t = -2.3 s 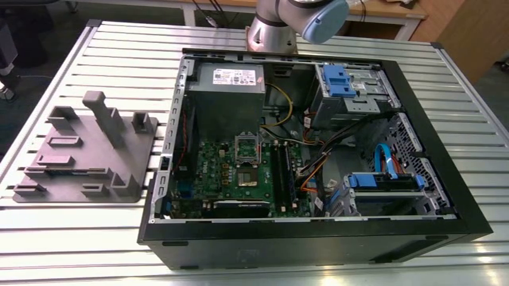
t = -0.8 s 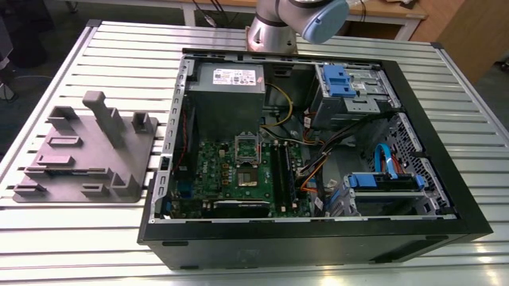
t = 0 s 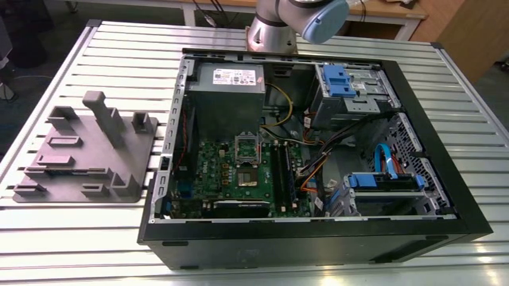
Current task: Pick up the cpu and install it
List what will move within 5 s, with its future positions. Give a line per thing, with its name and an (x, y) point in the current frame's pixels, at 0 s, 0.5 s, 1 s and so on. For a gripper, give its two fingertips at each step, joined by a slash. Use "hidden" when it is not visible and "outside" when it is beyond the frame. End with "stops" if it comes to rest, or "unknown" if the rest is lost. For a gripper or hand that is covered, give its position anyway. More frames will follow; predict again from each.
gripper: (11, 87)/outside (7, 83)/outside (1, 76)/outside outside outside outside outside outside outside (0, 61)/outside (7, 61)/outside

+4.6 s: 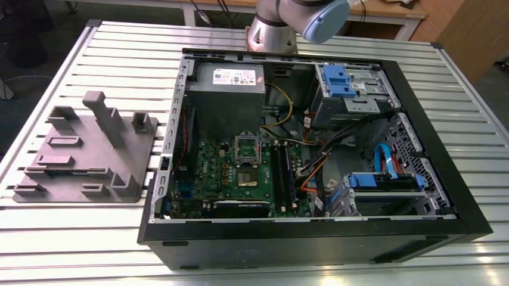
silver square CPU: hidden hidden hidden hidden hidden (1, 54) (4, 54) (7, 53) (17, 54) (29, 55) (43, 55)
gripper: (2, 61)/outside (8, 61)/outside (9, 61)/outside (9, 61)/outside (10, 61)/outside (14, 62)/outside (22, 62)/outside (31, 62)/(2, 62) (40, 62)/(12, 62) (51, 62)/(22, 62) (64, 63)/(36, 62)

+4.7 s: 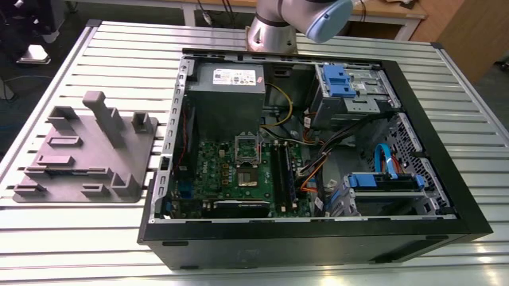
silver square CPU: (33, 55) (50, 55) (67, 56) (84, 56) (101, 57) (119, 57) (136, 58) (153, 58) (170, 59) (187, 60) (203, 61)
gripper: (57, 62)/(28, 62) (70, 63)/(41, 62) (84, 63)/(55, 63) (99, 63)/(71, 63) (116, 64)/(88, 63) (133, 64)/(105, 64) (150, 64)/(122, 64) (167, 65)/(139, 65) (184, 65)/(156, 65) (200, 66)/(173, 65) (216, 66)/(189, 66)

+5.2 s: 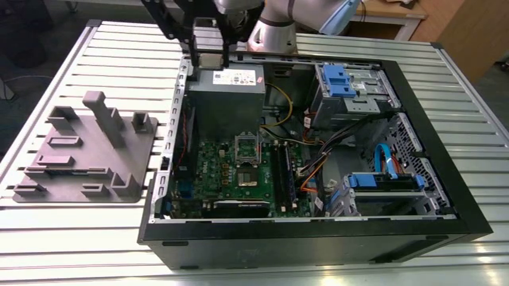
silver square CPU: (210, 61) (222, 62) (230, 62) (232, 62) (234, 62) (236, 62) (238, 62) stops
gripper: (223, 66)/(196, 66) (237, 67)/(211, 66) (243, 67)/(217, 66) (243, 67)/(217, 66) (245, 67)/(219, 66) (248, 67)/(222, 67) (252, 67)/(226, 67) stops

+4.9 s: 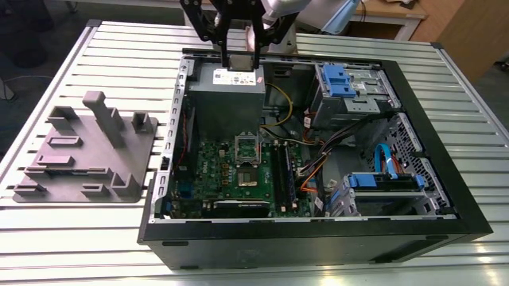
silver square CPU: (240, 62) (244, 62) (248, 62) (251, 63) (253, 63) (254, 63) (255, 63) (255, 67) (254, 71) (254, 75) (254, 78)
gripper: (254, 67)/(228, 67) (256, 67)/(230, 67) (260, 67)/(234, 67) (265, 67)/(239, 67) (268, 67)/(242, 67) (269, 67)/(243, 67) (269, 67)/(243, 67) (269, 69)/(243, 69) (268, 74)/(243, 73) (267, 78)/(242, 78) (267, 82)/(242, 82)

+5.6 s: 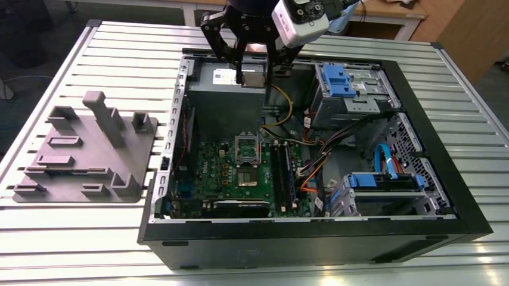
silver square CPU: (253, 79) (253, 80) (253, 81) (252, 84) (252, 86) (252, 88) stops
gripper: (267, 83)/(242, 83) (267, 83)/(242, 83) (266, 85)/(242, 84) (266, 88)/(242, 88) (266, 91)/(242, 91) (265, 92)/(242, 91) stops

